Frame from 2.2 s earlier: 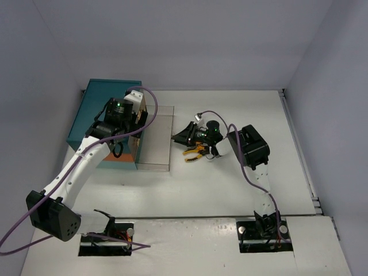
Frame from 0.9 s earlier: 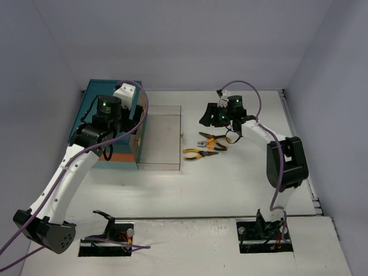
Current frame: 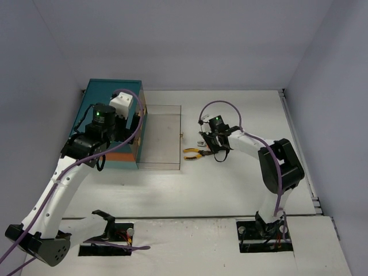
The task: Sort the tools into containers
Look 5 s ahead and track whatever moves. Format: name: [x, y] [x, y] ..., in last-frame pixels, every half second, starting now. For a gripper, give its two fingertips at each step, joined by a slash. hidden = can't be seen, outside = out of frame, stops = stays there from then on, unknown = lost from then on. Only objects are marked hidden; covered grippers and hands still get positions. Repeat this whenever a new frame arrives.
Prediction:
orange and black combination pliers: [213, 145] [213, 143] [213, 138] [175, 134] [161, 140] [161, 142] stops
yellow long-nose pliers: [216, 139] [216, 139] [216, 139] hidden hidden [216, 139] [216, 139] [217, 138] [215, 134] [182, 110] [165, 125]
robot's right gripper: [214, 149]/[217, 147] [211, 146]/[212, 146] [210, 137]/[211, 136] [168, 123]/[169, 123] [158, 145]/[160, 144] [169, 129]/[176, 126] [221, 137]/[230, 135] [217, 145]/[222, 143] [216, 142]/[217, 142] [174, 115]/[175, 115] [165, 135]/[165, 135]

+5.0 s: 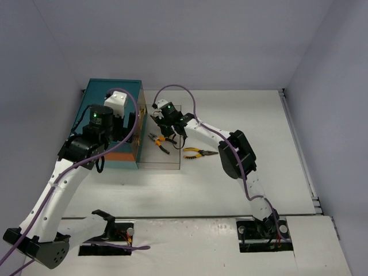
yellow long-nose pliers: [199, 154] [199, 154] [199, 154] [199, 154] [199, 154] [199, 154] [201, 155] [209, 144] [207, 120] hidden [167, 145]
robot's left gripper: [107, 123]/[129, 128] [108, 125]/[130, 130] [132, 120]/[149, 130] [194, 149]/[200, 164] [197, 158]/[202, 170] [193, 155]/[197, 164] [197, 161]/[197, 162] [209, 150]/[210, 151] [195, 119]/[195, 119] [167, 140]/[168, 140] [162, 135]/[177, 137]
robot's right gripper: [164, 132]/[165, 132] [166, 127]/[174, 124] [226, 130]/[235, 133] [262, 130]/[270, 135] [259, 139]/[267, 144] [256, 140]/[263, 145] [256, 136]/[263, 141] [263, 134]/[271, 139] [267, 117]/[276, 122] [240, 125]/[249, 128] [211, 136]/[220, 137]

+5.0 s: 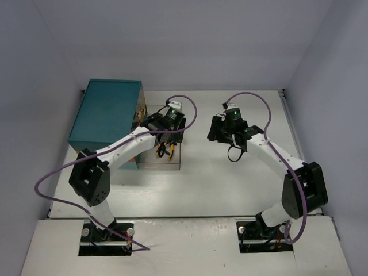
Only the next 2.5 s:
clear plastic drawer: [160, 138] [153, 138] [147, 137] [127, 137] [121, 137] [121, 137]
orange and black combination pliers: [162, 143] [155, 143] [148, 143] hidden hidden hidden
yellow long-nose pliers: [167, 145] [161, 145] [155, 145] hidden hidden hidden
robot's left gripper: [162, 133]/[176, 136] [113, 93]/[132, 94] [109, 111]/[126, 110] [114, 111]/[130, 109] [115, 111]/[131, 110] [103, 95]/[122, 95]
robot's right gripper: [210, 137]/[218, 138] [192, 138]/[197, 138] [174, 138]/[178, 138] [150, 138]/[154, 137] [145, 137]/[149, 137] [198, 101]/[206, 101]

